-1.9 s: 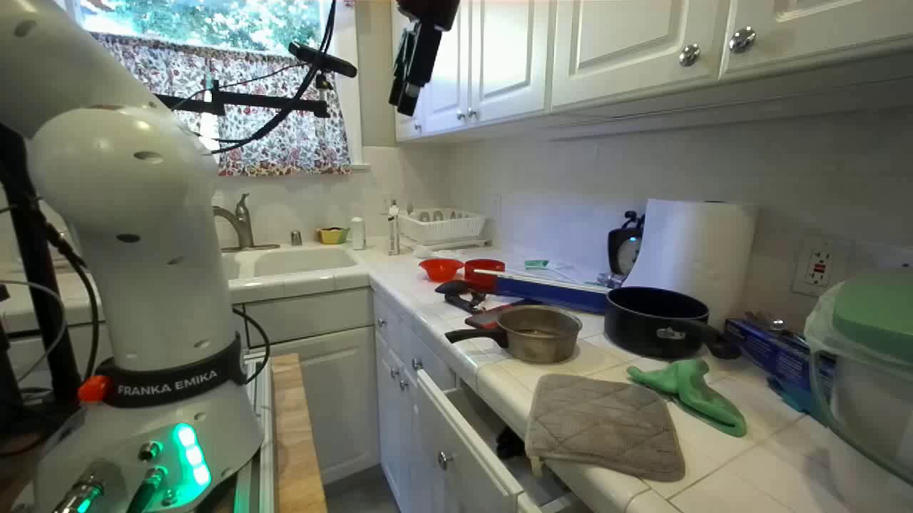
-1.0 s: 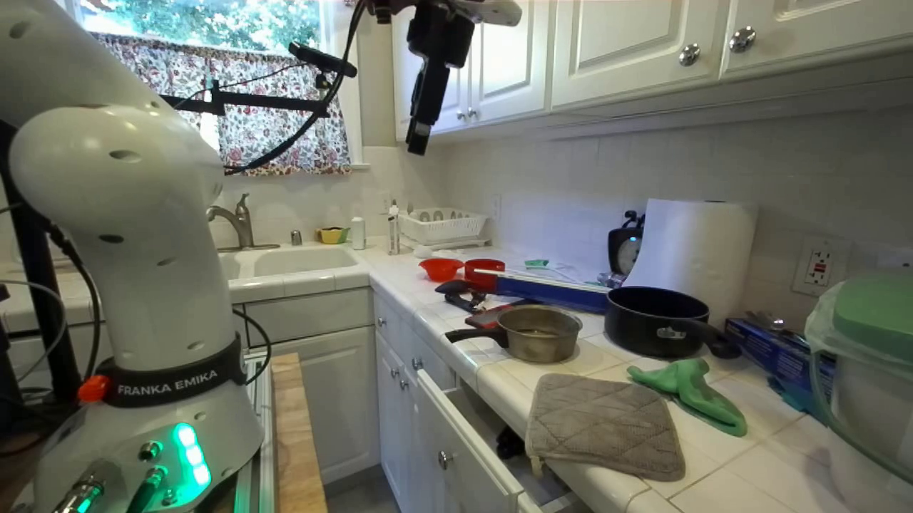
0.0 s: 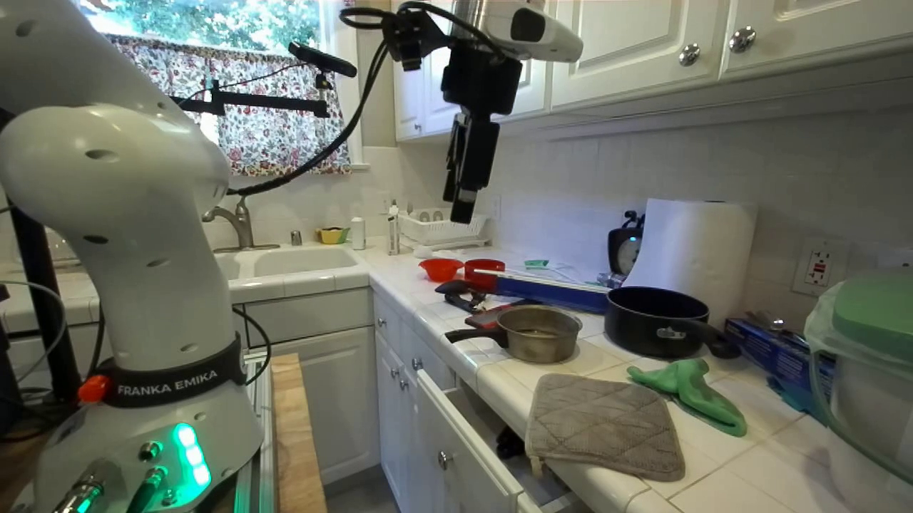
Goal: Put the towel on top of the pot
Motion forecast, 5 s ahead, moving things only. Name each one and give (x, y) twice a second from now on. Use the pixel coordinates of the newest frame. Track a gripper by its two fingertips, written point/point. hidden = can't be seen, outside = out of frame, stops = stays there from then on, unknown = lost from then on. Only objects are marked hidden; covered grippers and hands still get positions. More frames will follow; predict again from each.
gripper: (461, 223)/(453, 204) (463, 230)/(456, 211) (506, 282)/(486, 263) (529, 323)/(497, 299) (529, 325)/(497, 301) (511, 354)/(476, 326) (536, 371)/(493, 347) (531, 395)/(482, 374) (534, 408)/(484, 395) (531, 425)/(484, 410) (537, 427)/(489, 413)

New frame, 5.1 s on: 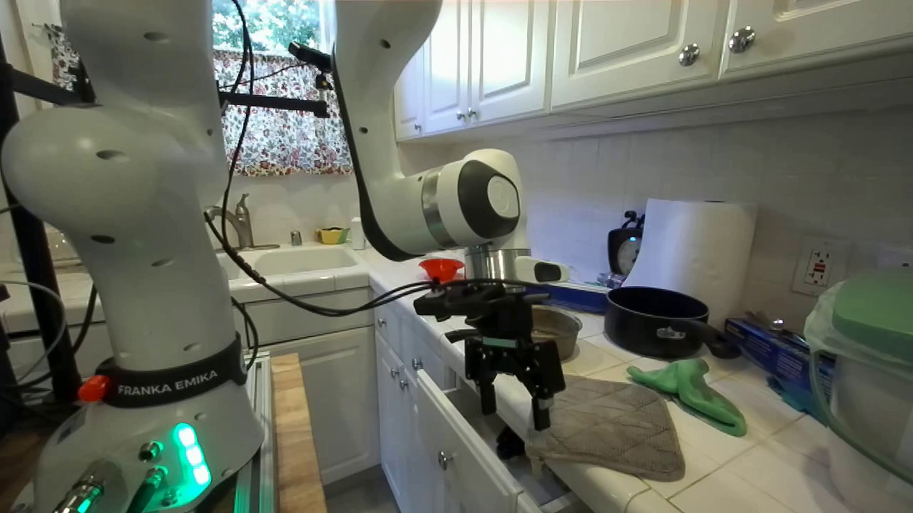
grey quilted pot holder: (603, 423) (603, 423) (603, 423) (607, 425) (611, 427) (616, 429) (617, 429) (617, 428) (616, 424) (620, 411) (628, 391)
gripper: (540, 427)/(491, 413) (562, 437)/(510, 426) (572, 437)/(521, 430) (565, 444)/(530, 440) (559, 454)/(532, 450) (560, 456)/(532, 453) (548, 458)/(544, 458) (548, 455)/(545, 455) (546, 439)/(543, 438) (555, 414)/(552, 413) (573, 365)/(569, 364)

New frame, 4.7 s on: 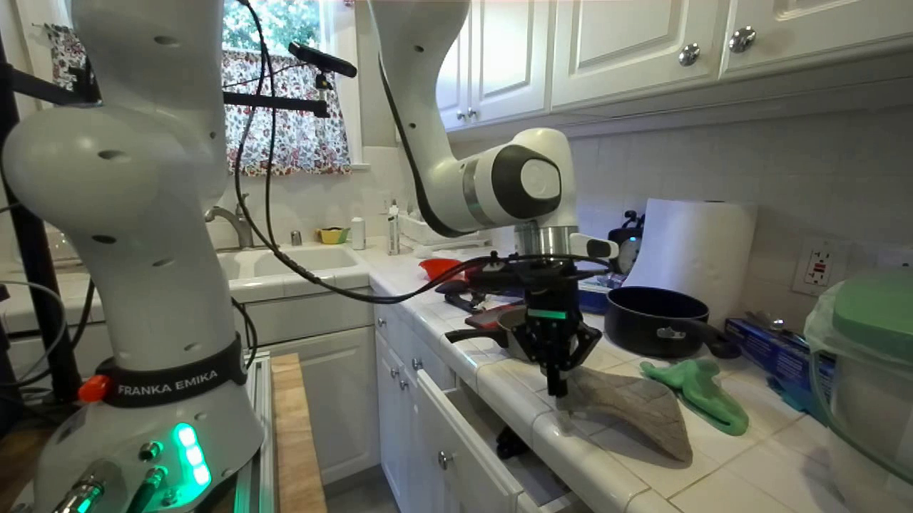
grey quilted pot holder: (622, 406) (630, 383) (636, 364) (635, 355) (634, 344) (638, 337) (631, 327) (610, 310) (591, 298) (576, 297) (561, 297)
gripper: (560, 397)/(556, 396) (583, 354)/(579, 353) (603, 333)/(599, 332) (603, 319)/(600, 318) (606, 306)/(603, 305) (616, 296)/(613, 296) (610, 288)/(607, 287) (599, 272)/(596, 272) (584, 262)/(581, 262) (568, 253)/(566, 253) (548, 270)/(545, 270)

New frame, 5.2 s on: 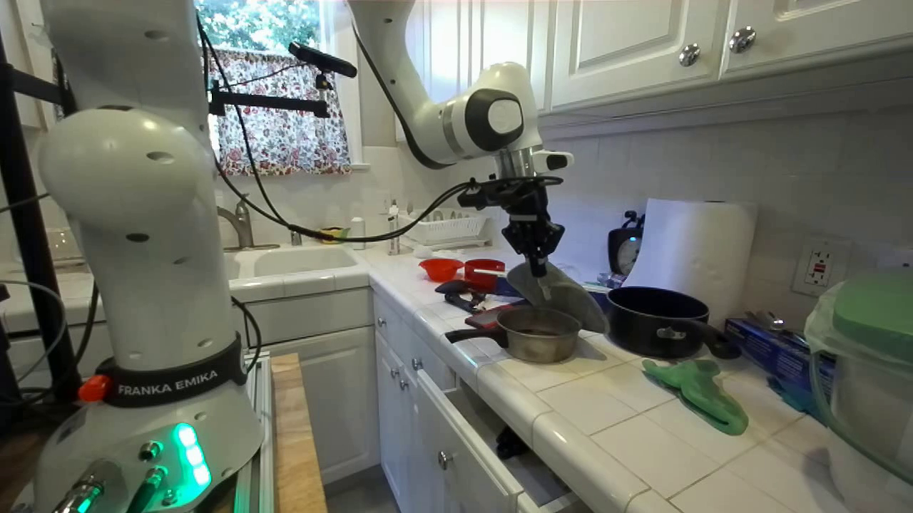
grey quilted pot holder: (555, 296) (551, 305) (553, 317) (555, 323) (558, 327) stops
gripper: (541, 275)/(539, 275) (528, 288)/(526, 287) (526, 314)/(524, 313) (525, 320)/(523, 319) (518, 334)/(516, 333) (519, 337)/(517, 337) (521, 339)/(510, 338) (529, 328)/(497, 327) (541, 318)/(498, 320) (538, 324)/(501, 326) (529, 331)/(505, 333)

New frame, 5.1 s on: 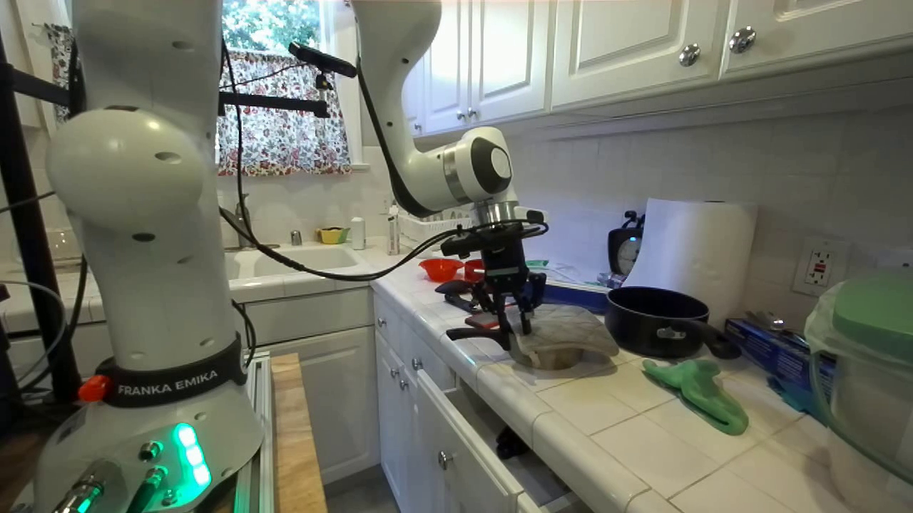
gripper: (528, 332)/(507, 333) (524, 333)/(511, 334) (519, 332)/(517, 332) (520, 331)/(518, 331) (536, 318)/(533, 318) (540, 315)/(537, 315) (528, 317)/(526, 317) (511, 325)/(509, 325) (514, 320)/(512, 319) (520, 302)/(518, 302) (519, 300)/(517, 300)

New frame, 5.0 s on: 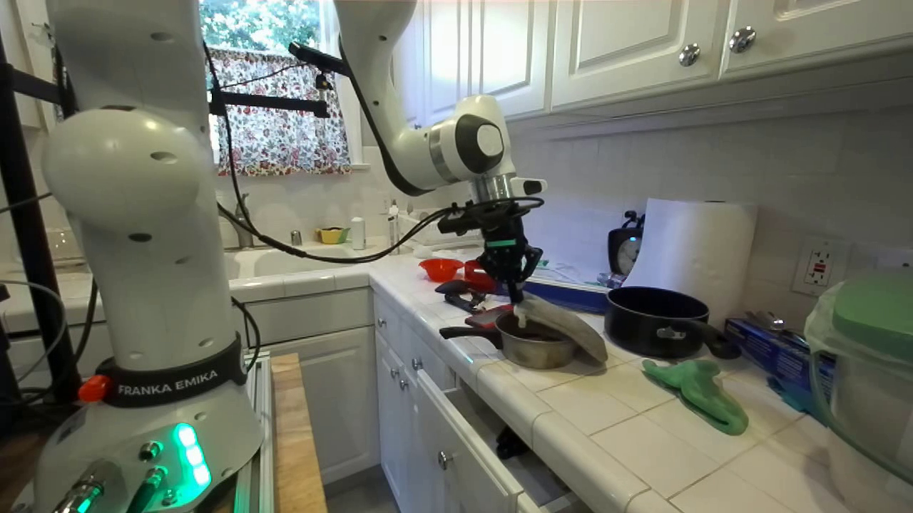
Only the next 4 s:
gripper: (519, 300)/(517, 300) (505, 310)/(503, 310) (499, 320)/(497, 320) (497, 331)/(495, 331) (508, 330)/(490, 330) (517, 307)/(478, 302) (531, 281)/(493, 276) (532, 269)/(500, 258) (532, 267)/(501, 257)

